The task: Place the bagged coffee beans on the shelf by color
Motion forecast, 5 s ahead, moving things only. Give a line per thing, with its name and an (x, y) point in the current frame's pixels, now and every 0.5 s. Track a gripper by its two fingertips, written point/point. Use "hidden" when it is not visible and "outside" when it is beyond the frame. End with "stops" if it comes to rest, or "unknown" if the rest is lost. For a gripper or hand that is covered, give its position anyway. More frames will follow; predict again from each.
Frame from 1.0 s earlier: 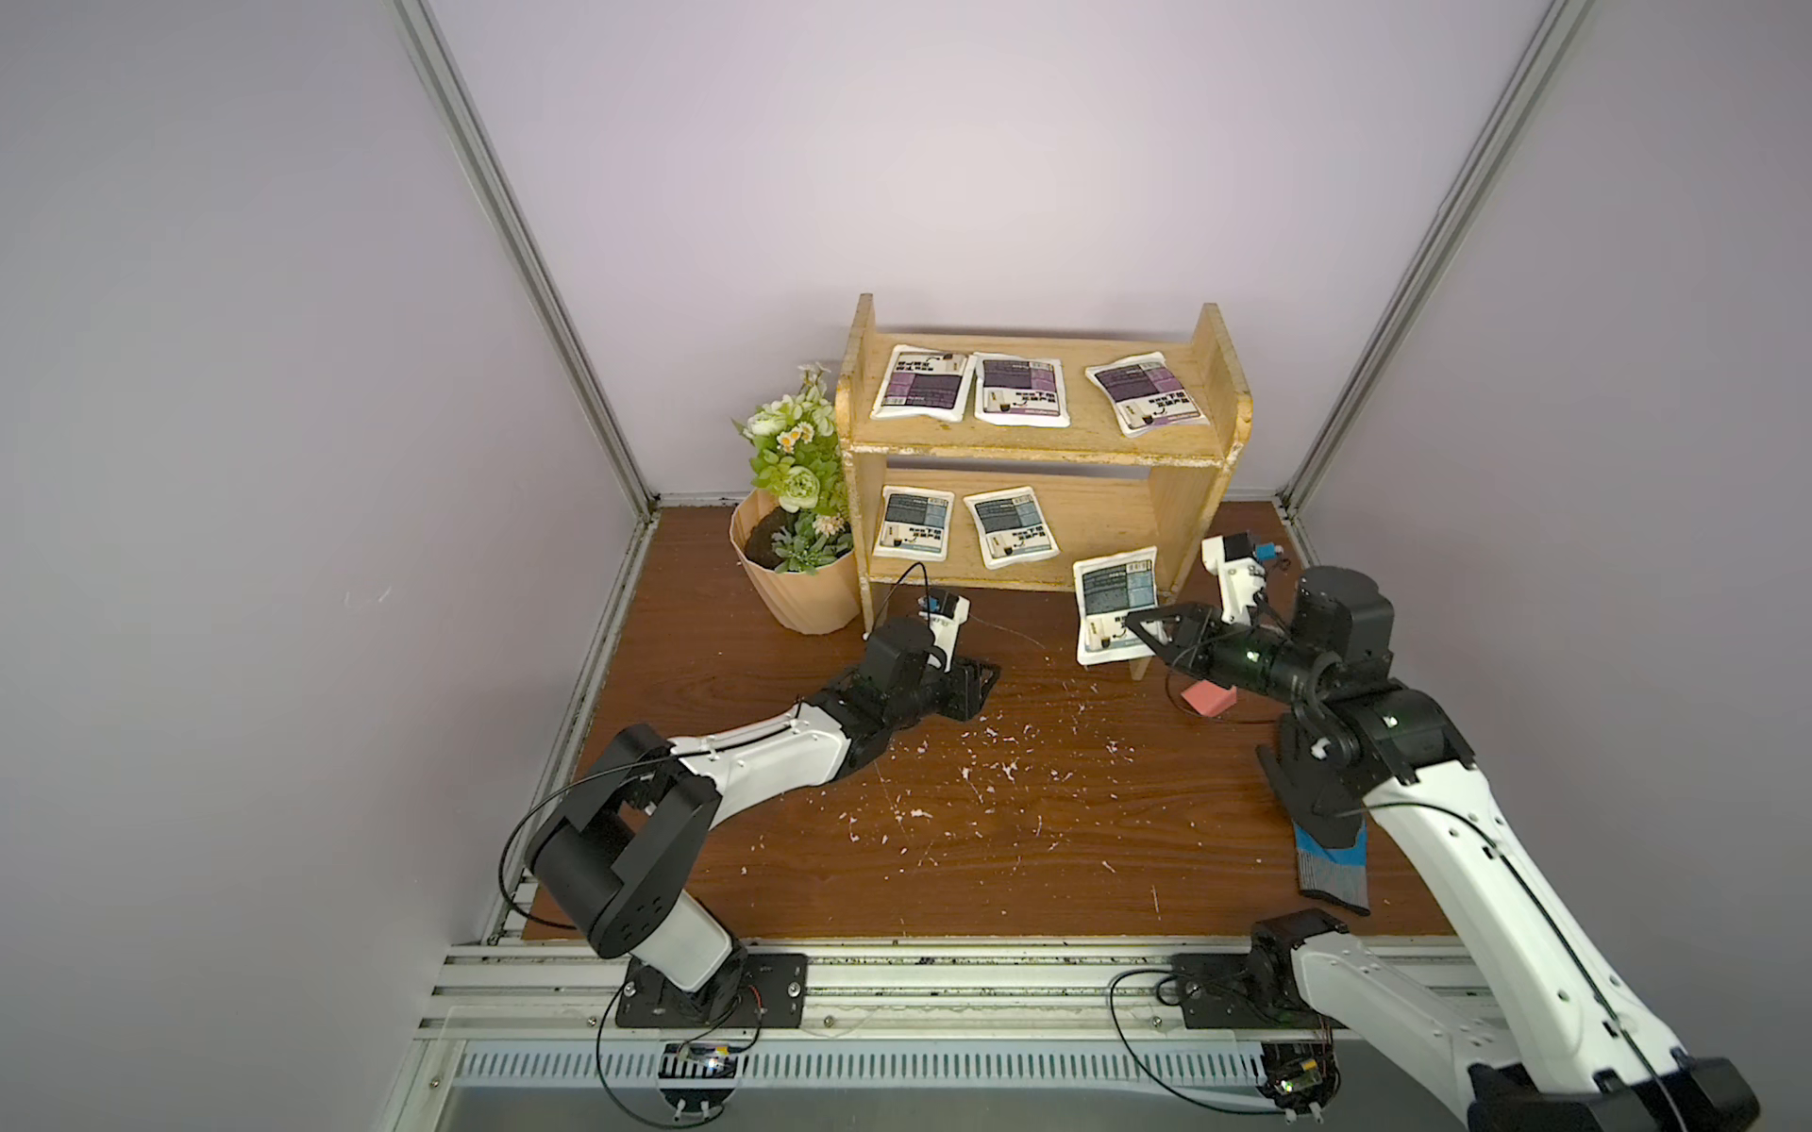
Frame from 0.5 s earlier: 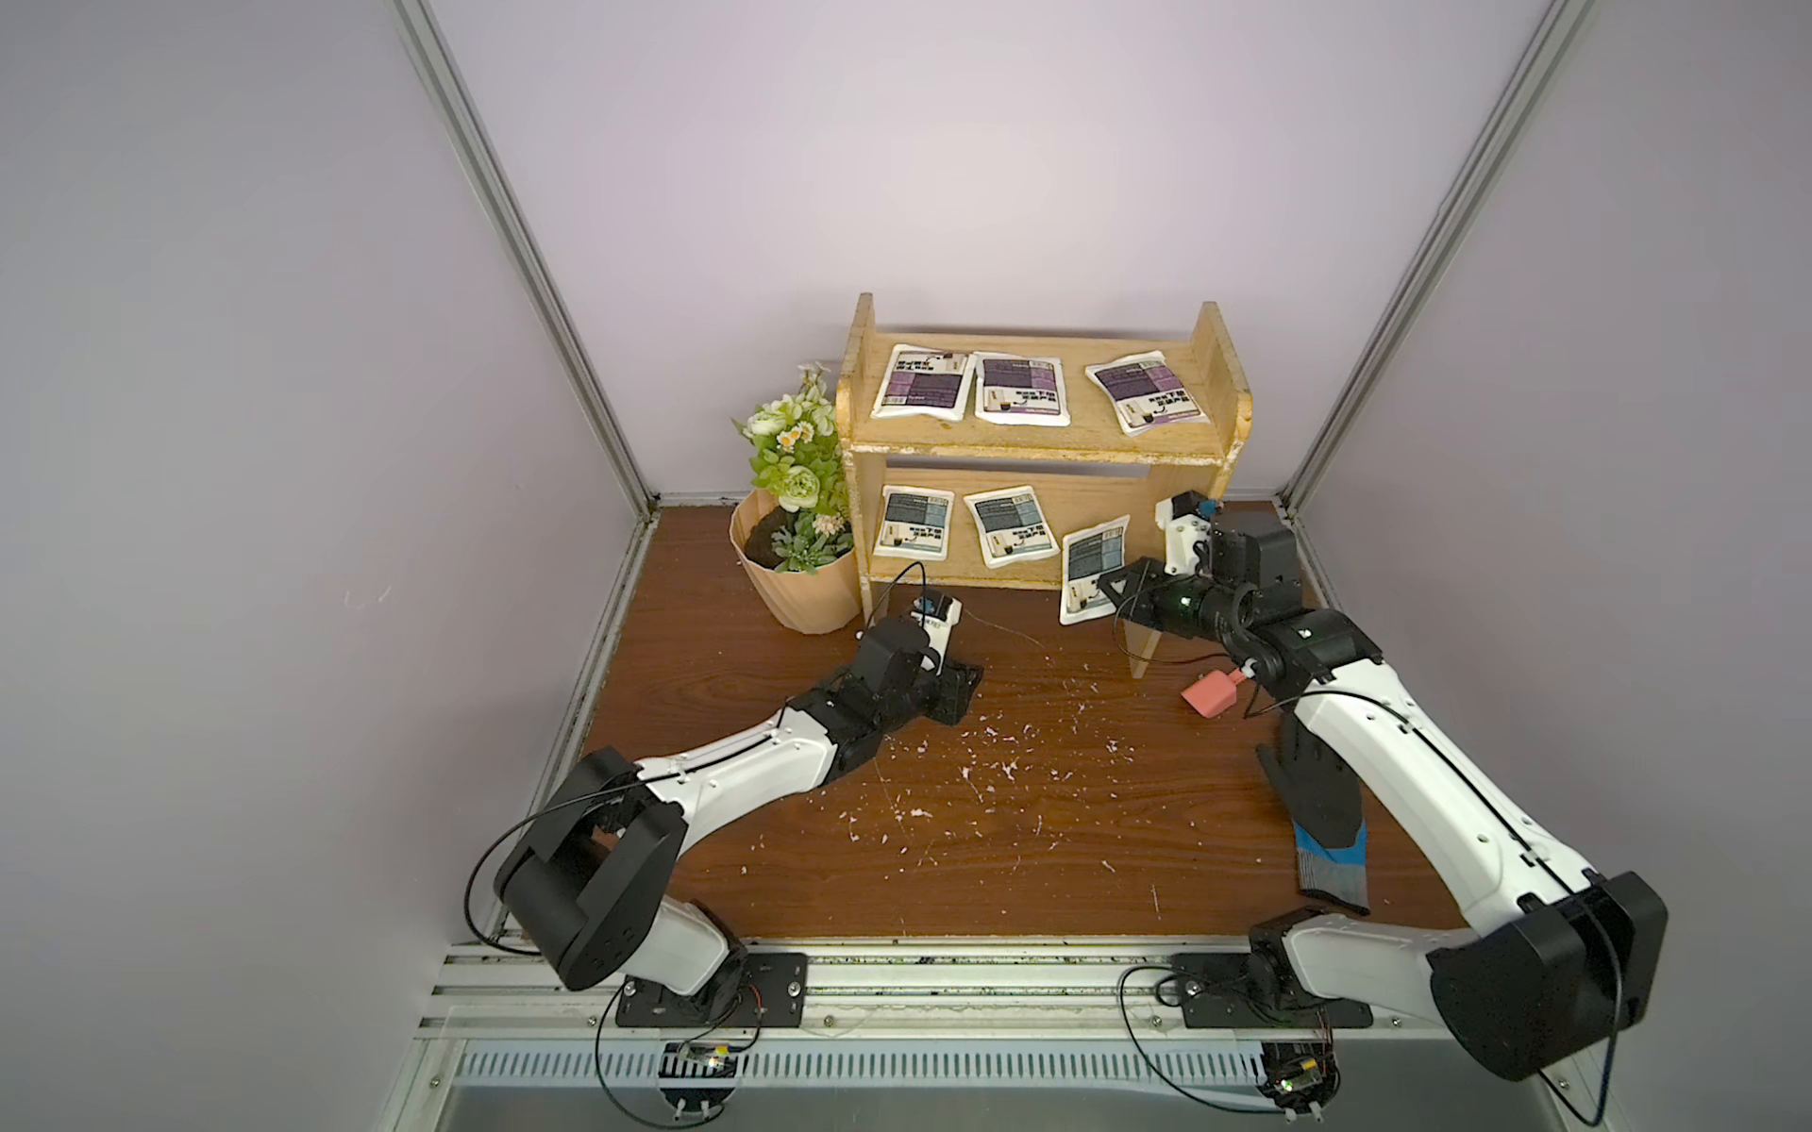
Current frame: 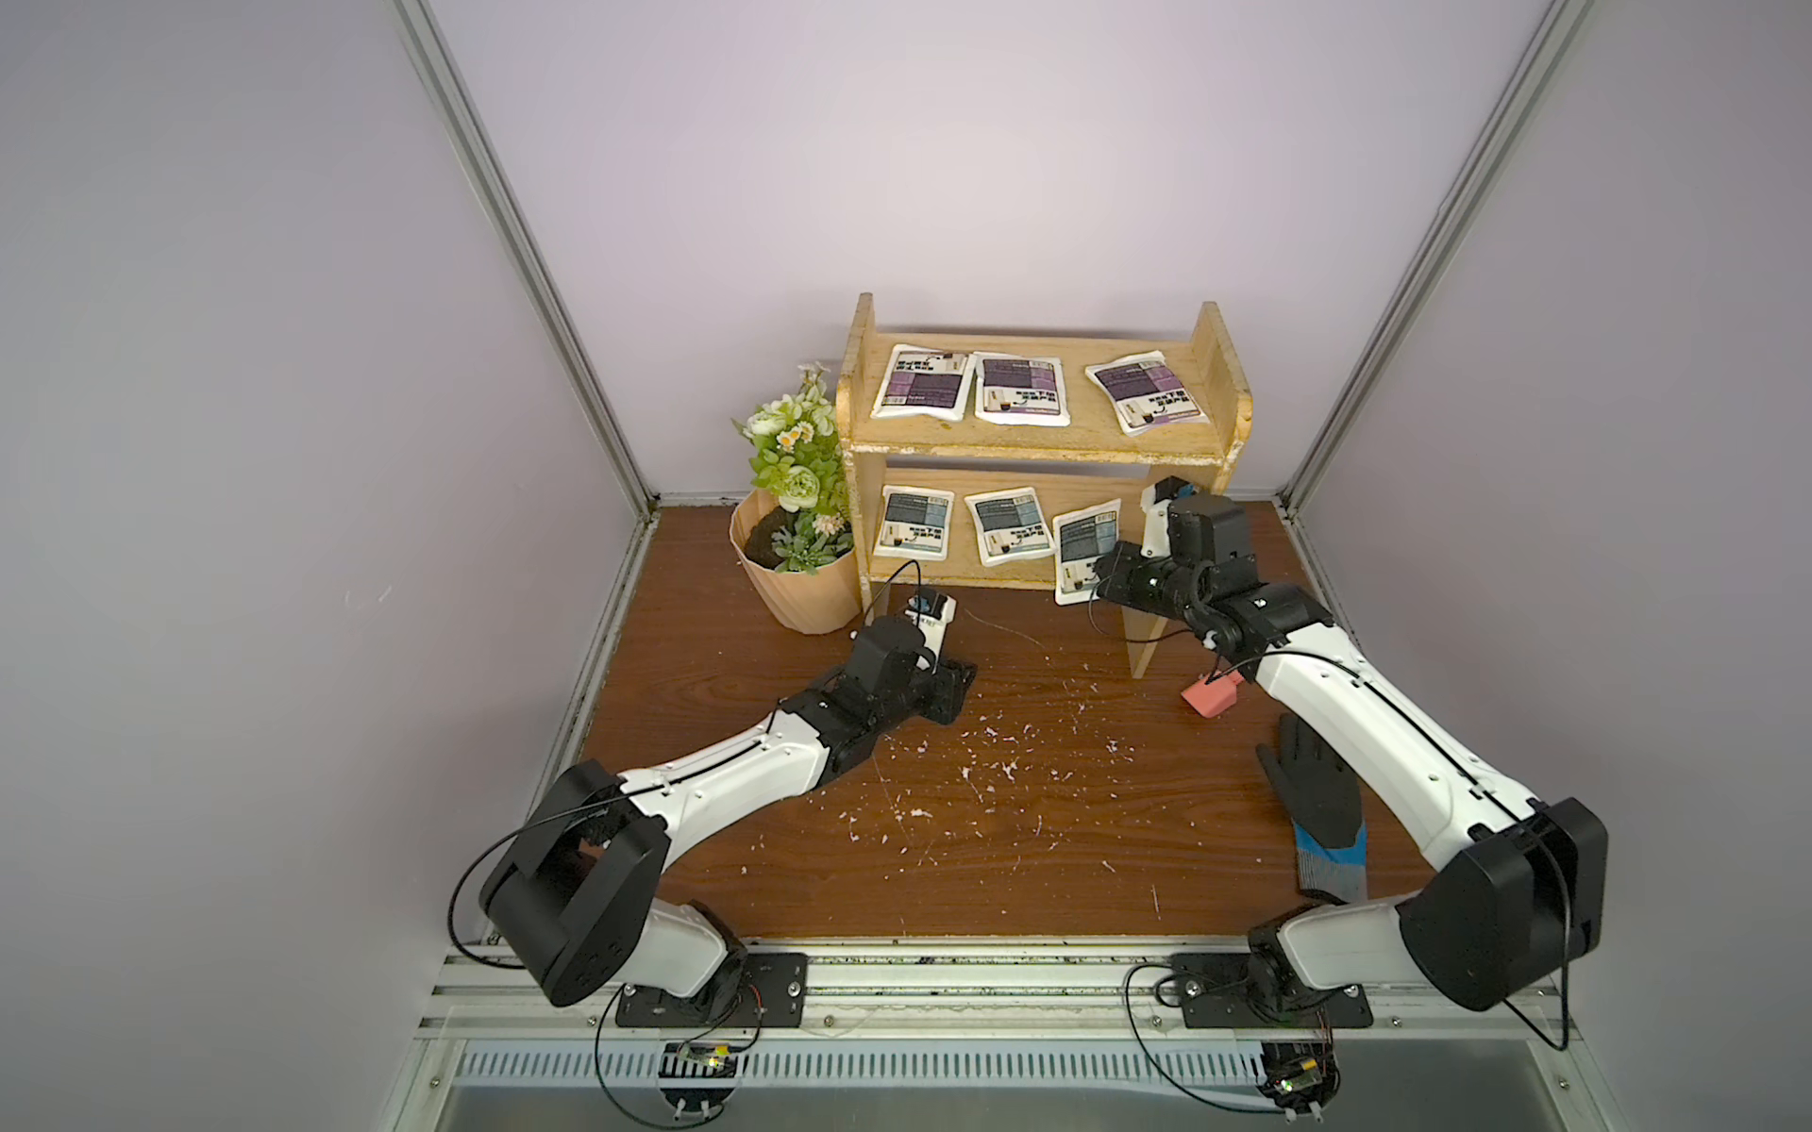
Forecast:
robot's left gripper: (945, 659)/(973, 668) (949, 661)/(979, 672) (957, 667)/(987, 679) (957, 669)/(988, 681) (954, 668)/(985, 679) (953, 667)/(984, 678) (951, 666)/(983, 677) (948, 663)/(980, 674) (804, 620)/(843, 617) (673, 680)/(736, 653) (650, 690)/(715, 657)
robot's right gripper: (1097, 561)/(1101, 562) (1108, 541)/(1116, 543) (1082, 526)/(1140, 544) (1094, 558)/(1126, 568) (1092, 574)/(1092, 574) (1099, 570)/(1100, 570) (1099, 548)/(1099, 548) (1109, 541)/(1110, 542) (1202, 638)/(1205, 639) (1254, 657)/(1273, 669) (1243, 690)/(1280, 707)

